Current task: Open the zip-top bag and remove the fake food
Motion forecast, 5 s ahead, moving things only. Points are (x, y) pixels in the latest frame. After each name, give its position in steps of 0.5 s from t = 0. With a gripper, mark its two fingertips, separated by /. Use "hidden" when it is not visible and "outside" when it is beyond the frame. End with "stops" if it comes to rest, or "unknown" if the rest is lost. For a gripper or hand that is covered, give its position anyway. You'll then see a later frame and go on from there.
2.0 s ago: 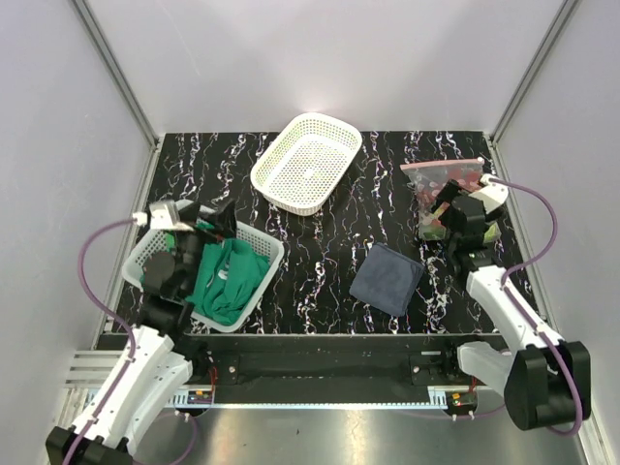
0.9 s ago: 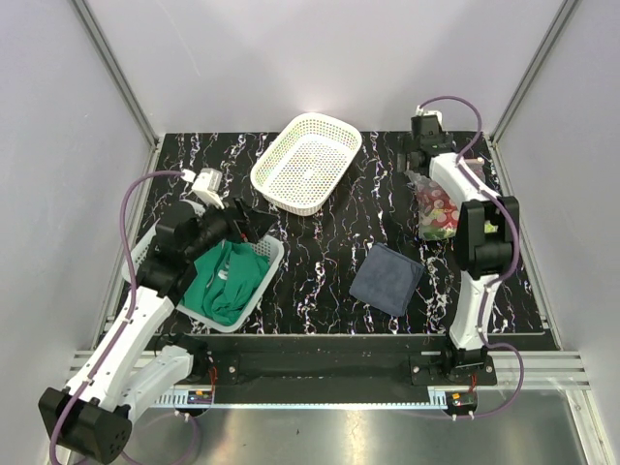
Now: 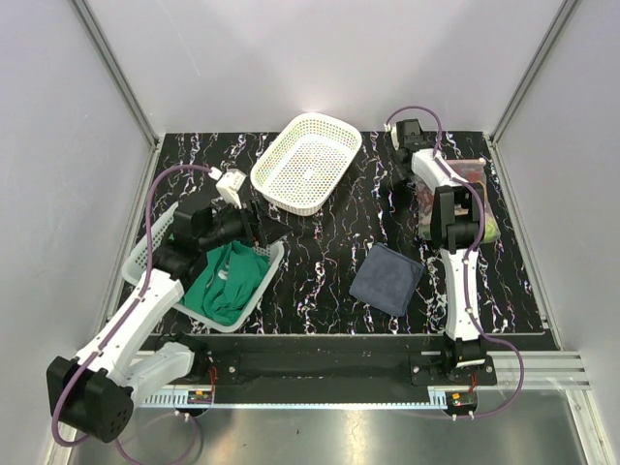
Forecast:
clear zip-top bag of fake food: (452, 200) (451, 199) (450, 209) (450, 219) (450, 221) (450, 222) stops
red toy lobster: (449, 187) (447, 187) (443, 202) (441, 215) (442, 217) (441, 213) (445, 215) (449, 214) stops
robot's left gripper: (276, 224)/(292, 228) (290, 222)/(305, 221) (318, 196)/(334, 186) (362, 190)/(377, 177) (393, 206)/(404, 194) (405, 201)/(405, 201) (413, 206)/(413, 206) (422, 196)/(422, 196) (426, 196)/(426, 196) (420, 185)/(433, 188) (431, 186)/(431, 186)
robot's right gripper: (409, 175)/(420, 170) (409, 172)/(409, 172) (405, 172)/(405, 172) (404, 196)/(404, 196) (414, 208)/(414, 208) (410, 215)/(430, 221) (420, 165)/(449, 178) (423, 170)/(438, 177) (422, 179)/(424, 181) (429, 178)/(429, 178) (427, 170)/(442, 180)

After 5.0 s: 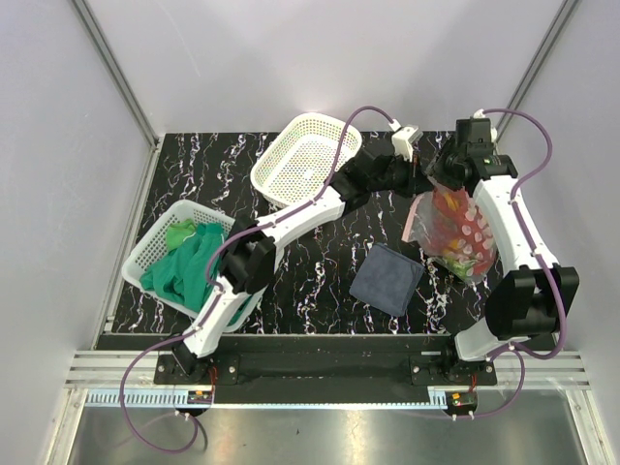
clear zip-top bag of fake food: (450, 227) (446, 224) (442, 219) (416, 201) (394, 188) (395, 189) (393, 190) (402, 185) (402, 186) (401, 188) (400, 190)
red toy lobster: (451, 214) (445, 210) (443, 205) (418, 191) (397, 181) (397, 181) (396, 181) (402, 176) (401, 177) stops
robot's left gripper: (432, 185)/(432, 185) (422, 190)/(422, 190) (428, 189)/(428, 189) (414, 147)/(414, 147) (394, 142)/(394, 142) (395, 140)/(395, 140) (387, 143)/(387, 143) (370, 147)/(394, 142) (350, 127)/(362, 137) (374, 129)/(379, 143) (371, 129)/(374, 144)
robot's right gripper: (427, 172)/(439, 179) (456, 150)/(480, 171) (449, 144)/(474, 160) (438, 141)/(463, 144) (419, 141)/(437, 137) (384, 171)/(410, 160) (381, 185)/(403, 177) (412, 168)/(412, 168) (412, 171)/(412, 171) (406, 177)/(406, 177) (404, 181)/(404, 181)

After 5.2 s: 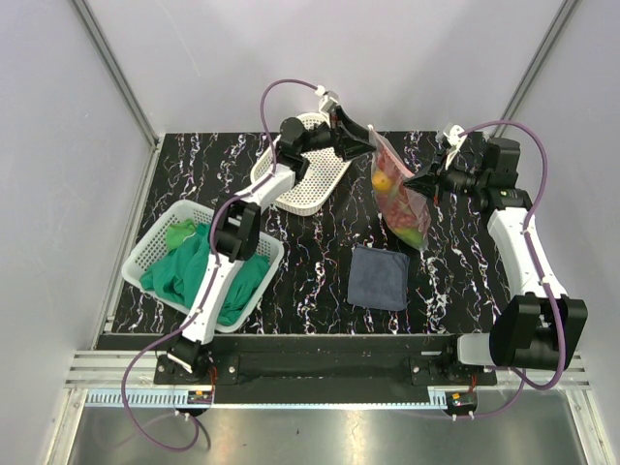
clear zip-top bag of fake food: (399, 191) (398, 194) (388, 180) (392, 188) (396, 191) (394, 194) (394, 196) stops
red toy lobster: (399, 182) (398, 184) (389, 176) (394, 181) (400, 184) (398, 186) (396, 189) (396, 193) stops
robot's left gripper: (374, 135)/(376, 146) (372, 150)/(372, 150) (376, 143)/(376, 143) (377, 153)/(377, 153) (358, 144)/(369, 156) (379, 156)/(382, 168) (386, 156)/(386, 156) (386, 162)/(386, 162) stops
robot's right gripper: (403, 182)/(403, 182) (406, 179)/(406, 179) (379, 168)/(398, 151) (389, 152)/(389, 152) (398, 158)/(398, 158) (394, 162)/(394, 162) (386, 165)/(395, 154) (379, 155)/(382, 152) (377, 157)/(379, 155) stops

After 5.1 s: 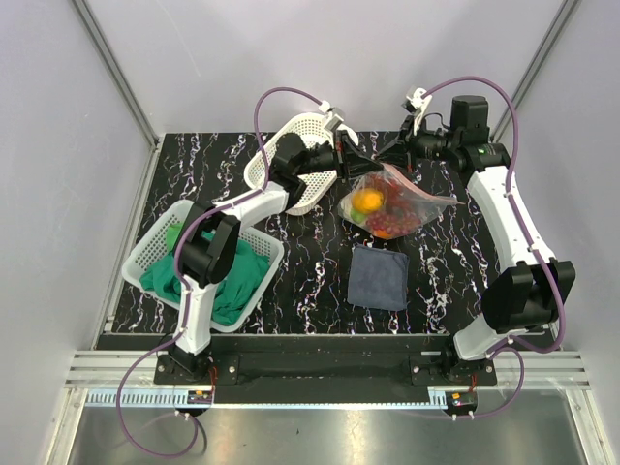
clear zip-top bag of fake food: (392, 201) (385, 195) (379, 190) (381, 189) (380, 192) (380, 192) (380, 193) (385, 193) (392, 192) (398, 190) (399, 190)
red toy lobster: (395, 195) (389, 190) (384, 186) (384, 186) (382, 189) (380, 190) (377, 191) (383, 190) (391, 187) (396, 181) (397, 182)
robot's left gripper: (383, 165)/(383, 165) (370, 155)/(370, 155) (365, 141)/(365, 141) (361, 139)/(361, 139) (361, 145)/(361, 145) (363, 145)/(363, 148) (339, 137)/(354, 139) (385, 168)/(393, 170) (392, 157)/(401, 159) (376, 175)/(388, 178) (375, 181)/(390, 183)
robot's right gripper: (377, 155)/(377, 155) (393, 164)/(393, 164) (429, 198)/(429, 198) (418, 202)/(436, 199) (396, 162)/(410, 158) (395, 169)/(395, 169) (393, 168)/(393, 168) (402, 158)/(402, 158) (421, 151)/(421, 151) (416, 148)/(416, 148) (413, 148)/(413, 148)

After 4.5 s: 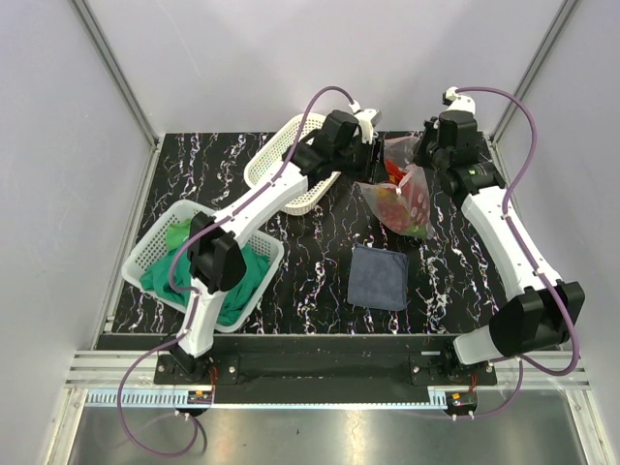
red toy lobster: (396, 181) (397, 182) (396, 180) (396, 169) (402, 151) (387, 156) (384, 156) (388, 152) (349, 139) (306, 137) (290, 152)
robot's left gripper: (376, 175)/(388, 178) (375, 181)/(390, 183) (391, 184)/(391, 184) (384, 184)/(386, 184) (386, 133)/(388, 133) (367, 140)/(369, 140) (355, 135)/(357, 135) (359, 115)/(361, 115) (329, 120)/(331, 120) (266, 104)/(268, 104) (268, 128)/(270, 128)
robot's right gripper: (416, 148)/(416, 148) (413, 148)/(413, 148) (413, 149)/(413, 149) (419, 154)/(419, 154) (421, 150)/(421, 150) (423, 161)/(423, 161) (430, 158)/(430, 158) (413, 161)/(413, 161) (428, 163)/(428, 163) (426, 161)/(426, 161) (419, 162)/(419, 162)

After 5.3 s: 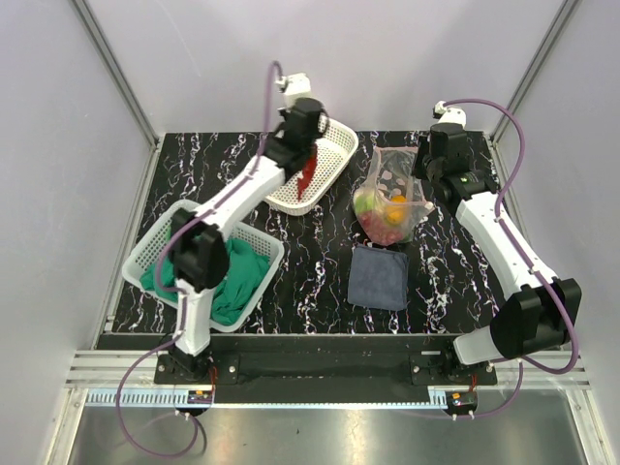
clear zip-top bag of fake food: (390, 197) (390, 197) (389, 198) (390, 196) (393, 196) (411, 193) (414, 200) (413, 203) (411, 205) stops
robot's left gripper: (303, 122)/(305, 122) (298, 122)/(313, 119) (298, 137)/(329, 140) (352, 119)/(370, 123) (399, 168)/(407, 169) (424, 178)/(430, 180) (414, 196)/(416, 196) (406, 203)/(410, 204) (396, 203)/(400, 205) (384, 207)/(388, 210) (399, 215)/(400, 215)
robot's right gripper: (418, 162)/(418, 162) (418, 162)/(418, 162) (416, 162)/(416, 162) (414, 159)/(414, 159) (423, 155)/(423, 155) (441, 153)/(441, 153) (441, 158)/(441, 158) (437, 163)/(437, 163) (431, 165)/(431, 165) (425, 173)/(425, 173) (422, 168)/(422, 168)

